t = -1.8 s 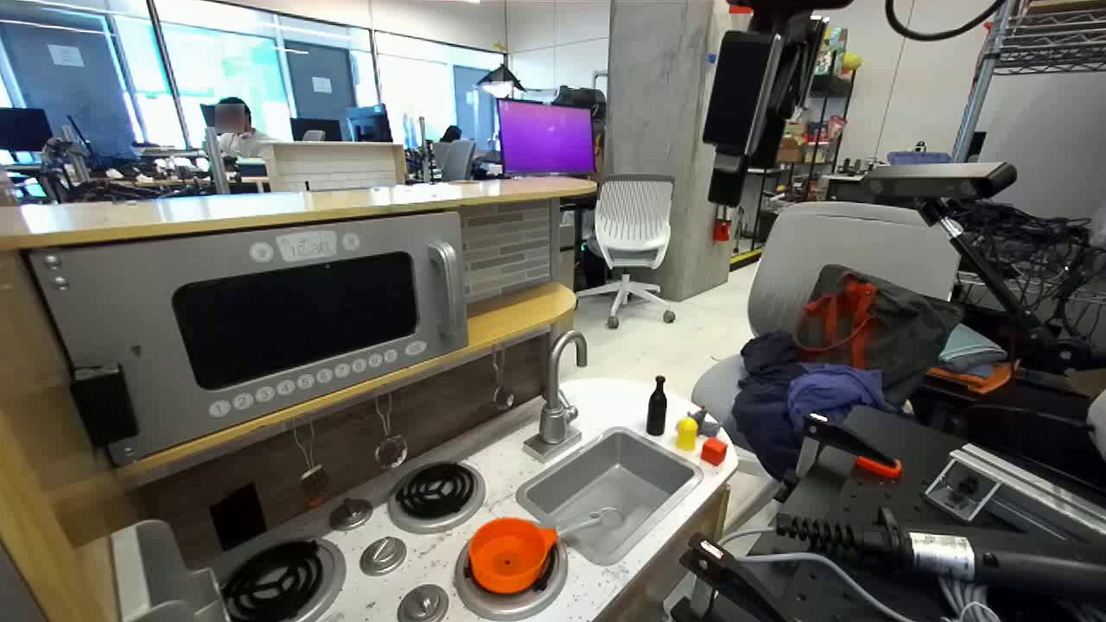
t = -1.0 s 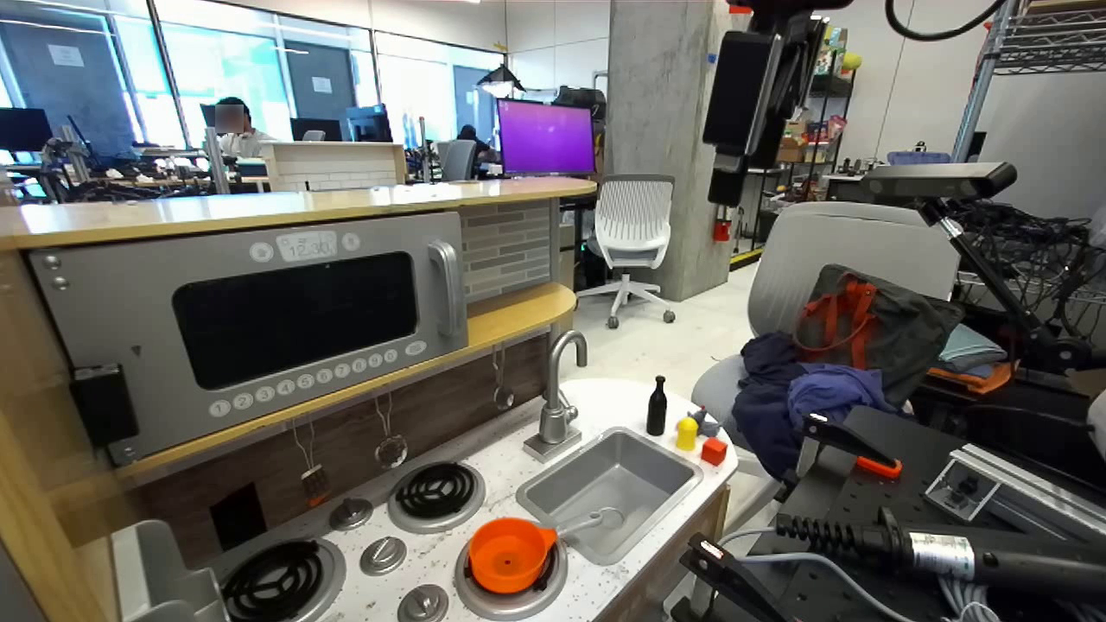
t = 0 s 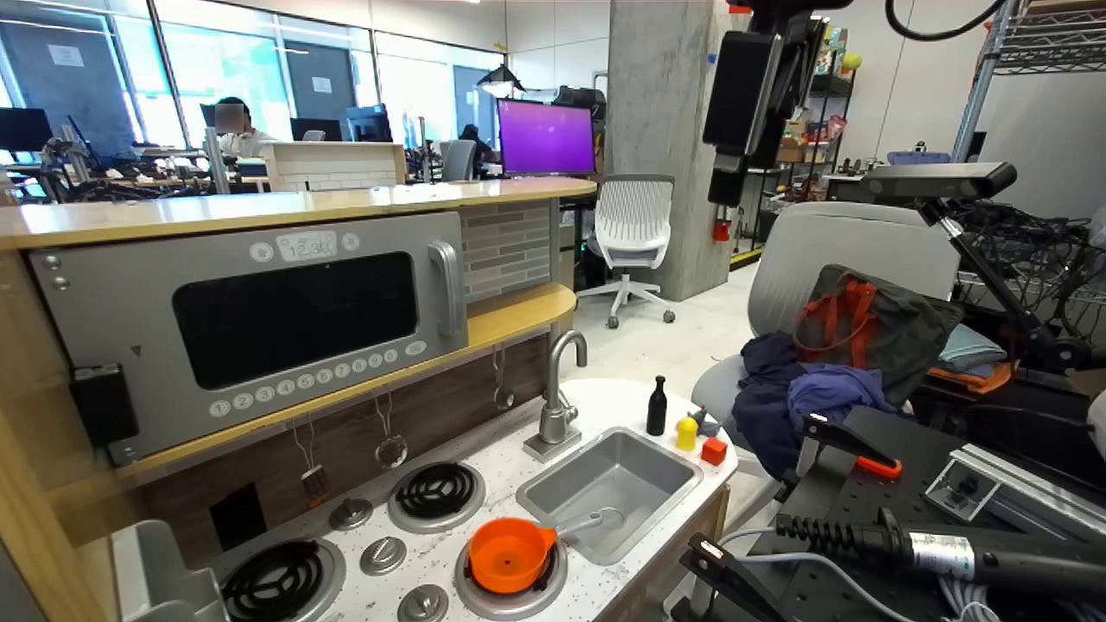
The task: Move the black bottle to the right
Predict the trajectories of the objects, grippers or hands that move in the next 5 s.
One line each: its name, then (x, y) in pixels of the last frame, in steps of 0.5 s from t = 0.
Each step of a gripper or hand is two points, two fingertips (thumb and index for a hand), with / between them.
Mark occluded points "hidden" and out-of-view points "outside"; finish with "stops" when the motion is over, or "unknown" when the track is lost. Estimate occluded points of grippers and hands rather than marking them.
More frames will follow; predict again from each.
operator's hand: outside outside outside outside outside (1063, 270)/(1039, 263) (1047, 293)/(1013, 298) (1042, 289)/(1009, 290) (1047, 282)/(1014, 285) (1023, 305)/(989, 300) (1001, 324)/(967, 319)
gripper: (758, 165)/(724, 200) (758, 165)/(724, 200) (758, 165)/(724, 200) (758, 165)/(724, 200) (760, 162)/(723, 194) (743, 216)/(704, 242) (716, 304)/(684, 331) (702, 337)/(672, 363) (681, 315)/(651, 332) (721, 307)/(693, 320) (732, 333)/(708, 351)

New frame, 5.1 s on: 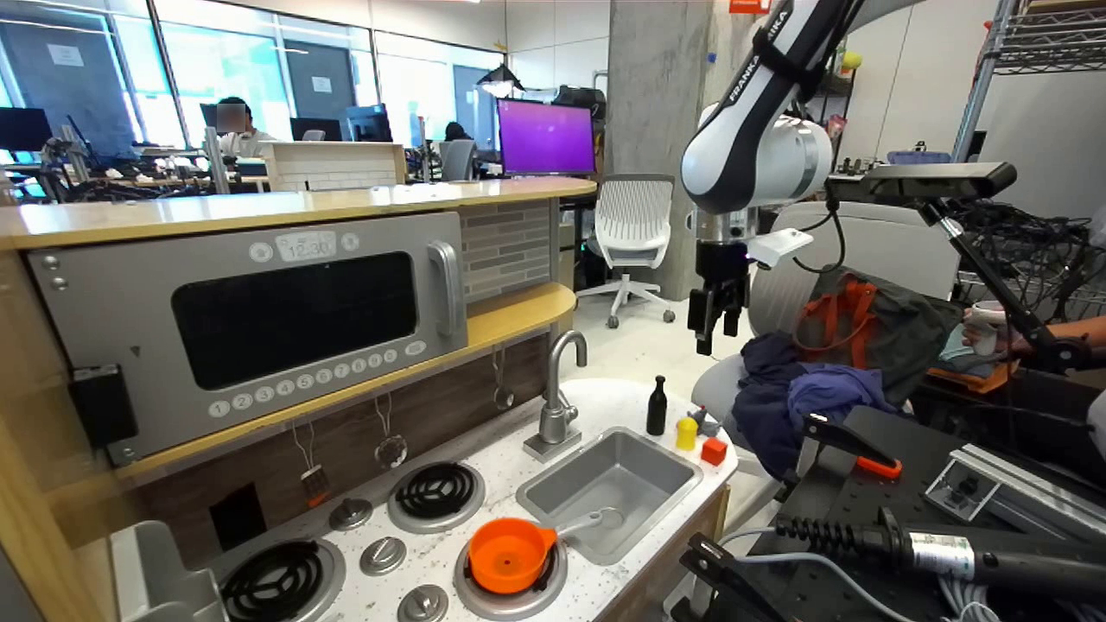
black bottle: (657, 409) (657, 409) (657, 409) (657, 409) (657, 409) (659, 405) (662, 399) (671, 392) (694, 383) stops
operator's hand: (999, 327)/(964, 321) (989, 346)/(951, 344) (983, 353)/(946, 351) (982, 357)/(944, 354) (980, 362)/(942, 358) (1000, 347)/(964, 345) (1029, 327)/(994, 324) (1036, 318)/(1003, 316) (1001, 333)/(967, 333) (980, 335)/(952, 339) (964, 339)/(944, 346)
gripper: (731, 335)/(707, 353) (724, 352)/(699, 371) (718, 369)/(691, 387) (692, 370)/(665, 388) (681, 374)/(657, 392) (671, 387)/(662, 395) (666, 388)/(663, 393) (686, 362)/(683, 366) (711, 357)/(708, 362) (717, 367)/(713, 371) (709, 362)/(704, 366)

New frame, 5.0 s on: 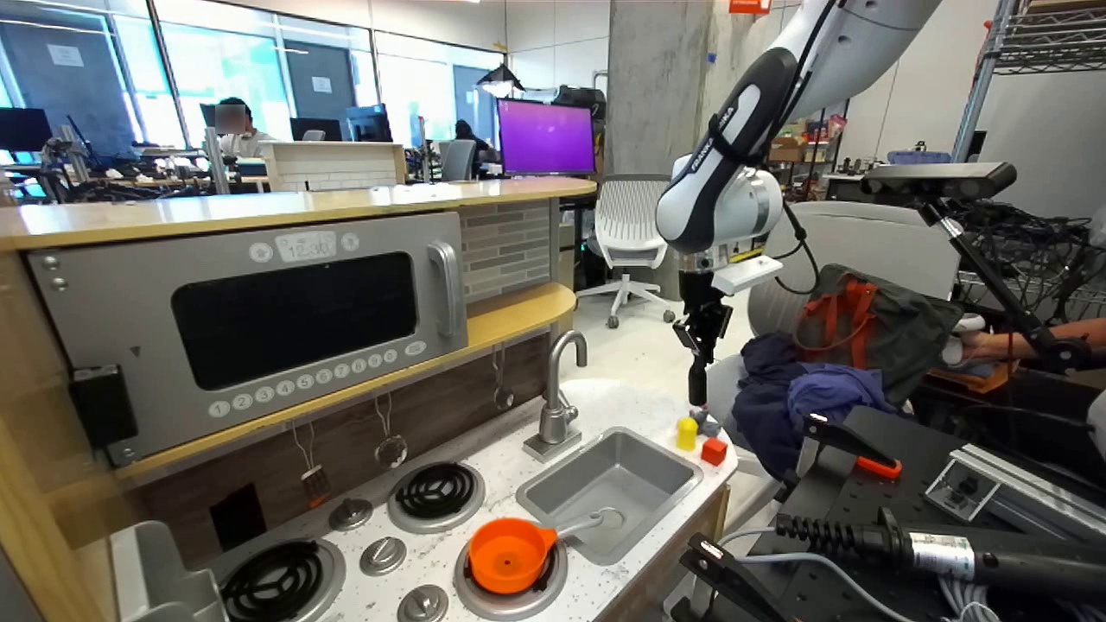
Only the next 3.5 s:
black bottle: (698, 380) (691, 384) (683, 384) stops
operator's hand: (964, 339)/(944, 346) (954, 340)/(935, 353) (950, 342)/(933, 354) (952, 341)/(935, 353) (980, 316)/(958, 326) (1032, 254)/(1007, 259) outside outside
gripper: (709, 362)/(704, 366) (702, 367)/(696, 371) (692, 366)/(686, 369) (685, 366)/(677, 369) (702, 366)/(676, 376) (715, 337)/(681, 349) (681, 294)/(648, 308) (654, 304)/(620, 323)

